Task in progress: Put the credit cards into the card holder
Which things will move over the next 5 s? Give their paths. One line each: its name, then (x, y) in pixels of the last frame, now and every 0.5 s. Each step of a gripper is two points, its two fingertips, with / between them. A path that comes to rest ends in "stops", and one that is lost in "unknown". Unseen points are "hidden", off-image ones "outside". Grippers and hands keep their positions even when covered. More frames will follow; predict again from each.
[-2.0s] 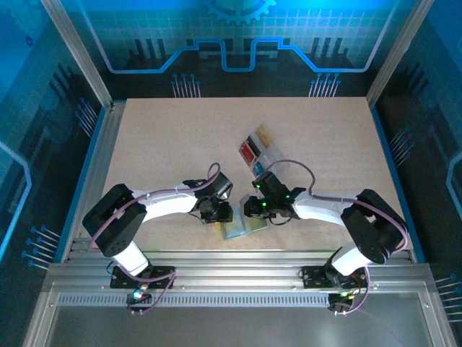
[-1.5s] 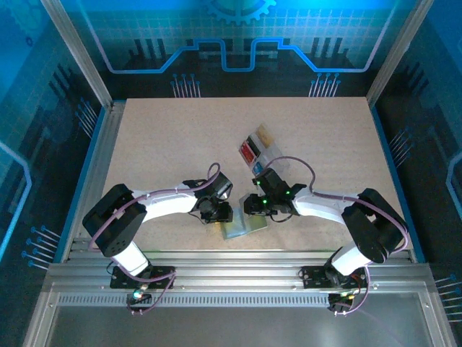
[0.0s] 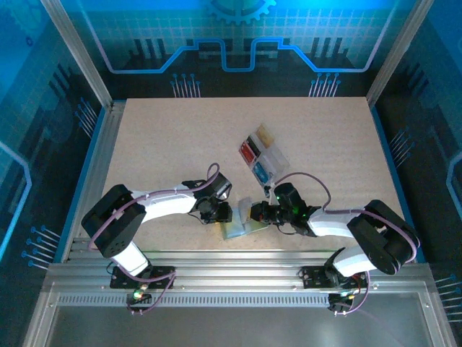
white patterned credit card: (250, 213) (250, 213) (250, 215) (249, 217) (249, 219) (245, 220) (242, 222) (239, 223) stops
robot's right gripper: (249, 213)/(249, 213) (248, 213)/(248, 213) (248, 215)/(248, 215) (248, 220)/(248, 220) (248, 223)/(248, 223) (247, 224)/(247, 224) (242, 225)/(242, 225) (238, 224)/(246, 225) (243, 225)/(252, 225) (244, 220)/(250, 220) (242, 220)/(243, 220)

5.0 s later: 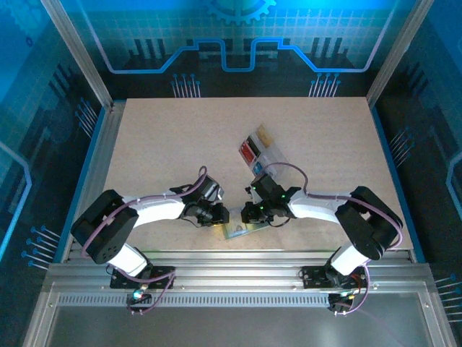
green card holder wallet: (244, 220) (250, 220) (254, 219) (253, 219) (249, 219) (246, 219) (245, 218) stops
white patterned credit card: (237, 222) (242, 221) (245, 220) (249, 220) (251, 220) hidden hidden hidden hidden hidden hidden
robot's left gripper: (224, 223)/(228, 222) (228, 221)/(231, 221) (233, 221)/(236, 220) (239, 220)/(243, 220) (226, 219)/(236, 217) (199, 217)/(211, 214) (199, 215)/(210, 212) (211, 202)/(222, 200) (222, 201)/(228, 200) (230, 210)/(233, 210) (228, 218)/(231, 218)
robot's right gripper: (242, 220)/(243, 220) (247, 210)/(259, 209) (272, 214)/(286, 211) (264, 204)/(264, 204) (240, 207)/(240, 207) (221, 218)/(227, 218) (239, 199)/(249, 198) (262, 218)/(266, 218) (243, 221)/(254, 220) (241, 221)/(254, 219) (239, 220)/(254, 219)

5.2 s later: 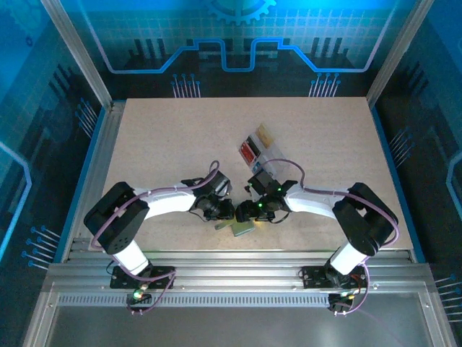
green card holder wallet: (242, 220) (248, 215) (278, 210) (270, 213) (261, 216) stops
robot's left gripper: (228, 218)/(231, 218) (226, 218)/(231, 217) (206, 214)/(213, 212) (197, 213)/(209, 209) (235, 211)/(249, 212) (238, 216)/(252, 218) stops
robot's right gripper: (239, 219)/(252, 219) (249, 213)/(250, 213) (283, 204)/(283, 203) (242, 202)/(256, 198) (278, 207)/(286, 207) (275, 207)/(279, 207) (276, 207)/(277, 207) (269, 205)/(269, 205) (264, 210)/(264, 210) stops

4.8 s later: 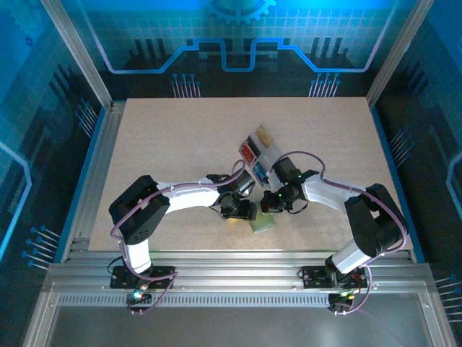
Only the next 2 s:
robot's left gripper: (238, 217)/(251, 218) (238, 217)/(251, 218) (237, 214)/(251, 215) (192, 171)/(215, 168) (131, 177)/(157, 169)
robot's right gripper: (262, 211)/(262, 211) (262, 212)/(262, 212) (259, 210)/(263, 210) (258, 176)/(282, 174) (307, 179)/(334, 179)

